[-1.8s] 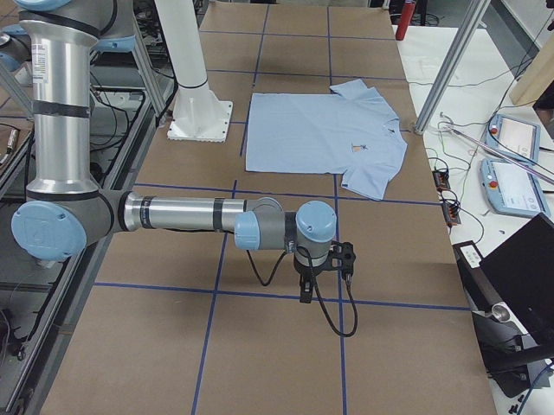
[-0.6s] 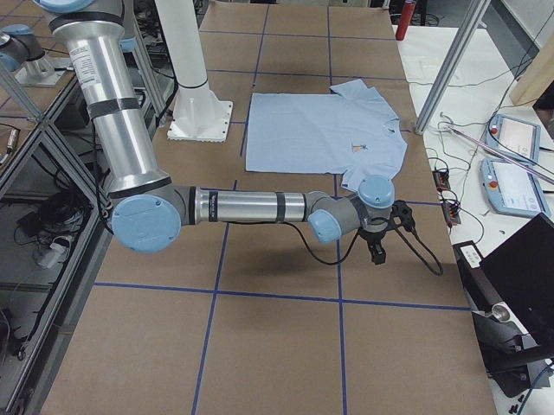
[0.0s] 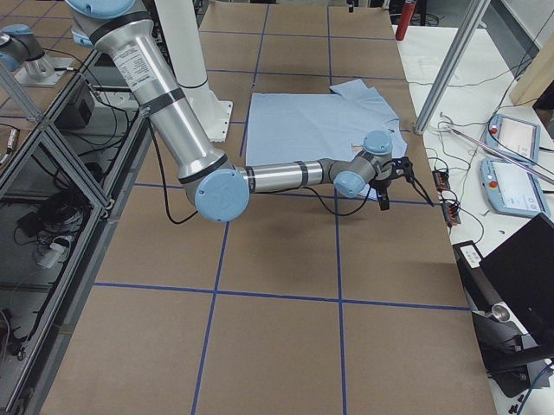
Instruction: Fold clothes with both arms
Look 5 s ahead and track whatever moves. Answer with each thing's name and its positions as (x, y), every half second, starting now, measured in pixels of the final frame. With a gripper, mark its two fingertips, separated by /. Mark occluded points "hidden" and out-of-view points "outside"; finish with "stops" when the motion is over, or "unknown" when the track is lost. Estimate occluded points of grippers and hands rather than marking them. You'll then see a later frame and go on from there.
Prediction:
robot's left gripper: (355, 8)/(350, 13) (357, 11)/(352, 16) (357, 11)/(353, 16) (357, 10)/(353, 16) (357, 10)/(353, 15) (358, 10)/(353, 15) (358, 9)/(354, 14) (360, 5)/(355, 10) (362, 6)/(357, 11) (367, 35)/(364, 43) (360, 62)/(361, 70)
robot's right gripper: (377, 189)/(383, 209) (379, 188)/(385, 206) (376, 191)/(382, 208) (376, 194)/(380, 206) (379, 197)/(380, 199) (379, 178)/(379, 178) (367, 149)/(367, 150) (369, 145)/(369, 146) (375, 137)/(376, 141) (380, 123)/(378, 139) (368, 132)/(366, 146)

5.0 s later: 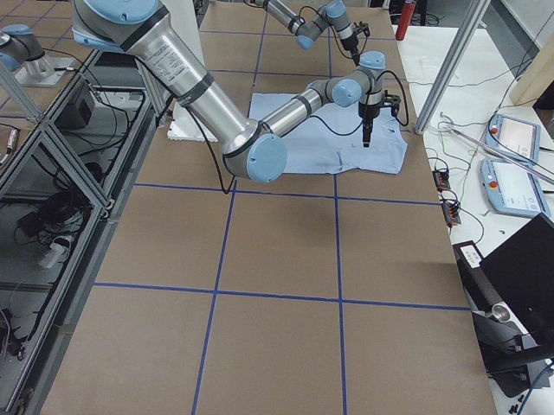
robot's left gripper: (360, 63)/(361, 71) (357, 70)/(360, 80) (359, 75)/(361, 84) (360, 75)/(362, 83) (360, 75)/(362, 83) (360, 75)/(361, 83) (359, 76)/(361, 83) (360, 79)/(361, 83) (361, 81)/(361, 81) (361, 81)/(361, 82) (362, 96)/(363, 96)

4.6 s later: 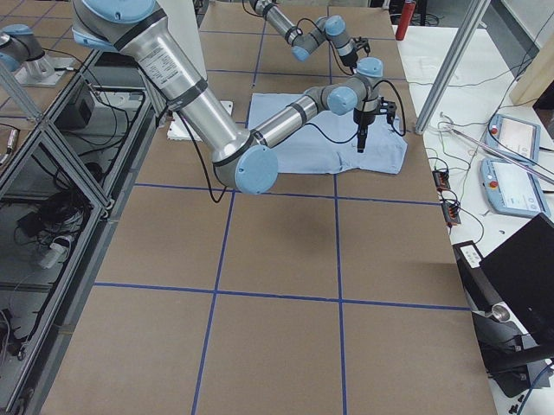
robot's left gripper: (360, 83)/(360, 83) (364, 99)/(365, 99) (370, 101)/(371, 102) (366, 96)/(369, 103) (339, 82)/(340, 89) (313, 68)/(310, 76) (305, 65)/(301, 72) stops
robot's right gripper: (361, 136)/(360, 152) (360, 140)/(359, 156) (359, 142)/(358, 158) (357, 144)/(356, 160) (330, 149)/(327, 166) (283, 156)/(279, 174) (252, 163)/(247, 181) (246, 159)/(241, 176) (251, 160)/(246, 175) (254, 161)/(250, 176) (254, 164)/(250, 175)

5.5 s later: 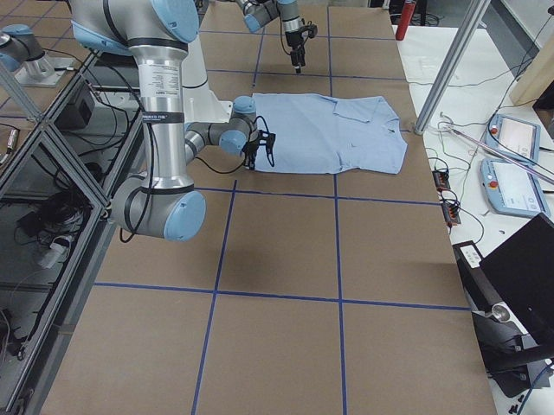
robot's left gripper: (303, 67)/(299, 74) (302, 69)/(298, 76) (275, 83)/(274, 91) (257, 87)/(258, 96) (254, 89)/(254, 99) (256, 90)/(257, 100) (257, 91)/(258, 100) (257, 94)/(258, 99) (257, 96)/(257, 97) (256, 92)/(256, 92) (253, 81)/(253, 81)
robot's right gripper: (253, 168)/(252, 169) (254, 166)/(254, 166) (257, 160)/(257, 160) (258, 159)/(258, 159) (259, 159)/(259, 159) (259, 159)/(259, 160) (259, 159)/(259, 160) (260, 159)/(260, 160) (261, 159)/(261, 159) (260, 156)/(260, 157) (248, 150)/(247, 150)

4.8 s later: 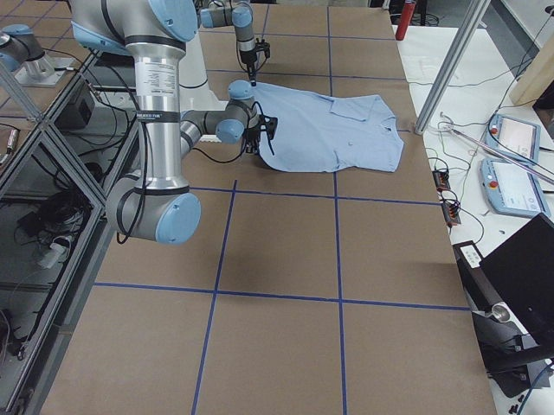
light blue T-shirt: (322, 130) (314, 130) (307, 130) (299, 130) (309, 131) (316, 132) (322, 133) (327, 134) stops
robot's left gripper: (254, 86)/(254, 86) (249, 75)/(249, 75) (237, 65)/(237, 66) (253, 65)/(253, 65) (283, 66)/(283, 66) (313, 71)/(313, 72) (343, 76)/(343, 76) (353, 82)/(353, 82) (357, 86)/(358, 86) (358, 86)/(359, 88) (355, 80)/(359, 89)
robot's right gripper: (257, 154)/(257, 154) (232, 143)/(232, 144) (219, 132)/(219, 132) (245, 135)/(245, 135) (280, 143)/(279, 144) (315, 142)/(315, 143) (342, 147)/(341, 148) (358, 159)/(357, 160) (363, 158)/(363, 159) (365, 153)/(362, 158) (365, 145)/(358, 159)

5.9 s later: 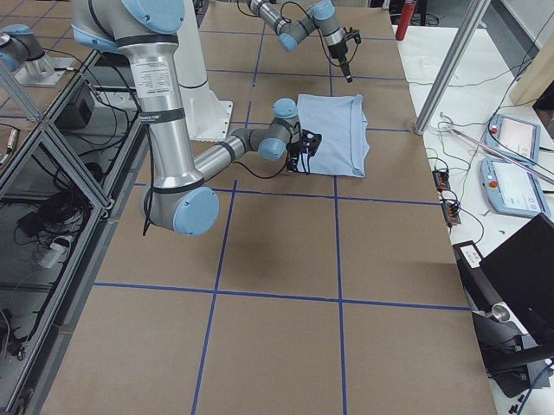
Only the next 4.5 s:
light blue T-shirt: (329, 136) (329, 136) (319, 139) (304, 144) (281, 150) (273, 151) (264, 152) (255, 154) stops
robot's left gripper: (348, 74)/(350, 82) (346, 75)/(348, 83) (345, 77)/(347, 85) (344, 77)/(346, 86) (344, 77)/(346, 86) (344, 77)/(346, 86) (331, 81)/(332, 88) (292, 90)/(294, 98) (270, 101)/(275, 110) (272, 105)/(278, 112)
robot's right gripper: (305, 154)/(297, 170) (299, 159)/(292, 174) (295, 169)/(294, 171) (276, 164)/(276, 164) (219, 160)/(219, 160) (191, 152)/(189, 159) (228, 131)/(222, 149) (265, 117)/(258, 136) (272, 114)/(264, 134) (273, 114)/(266, 134)

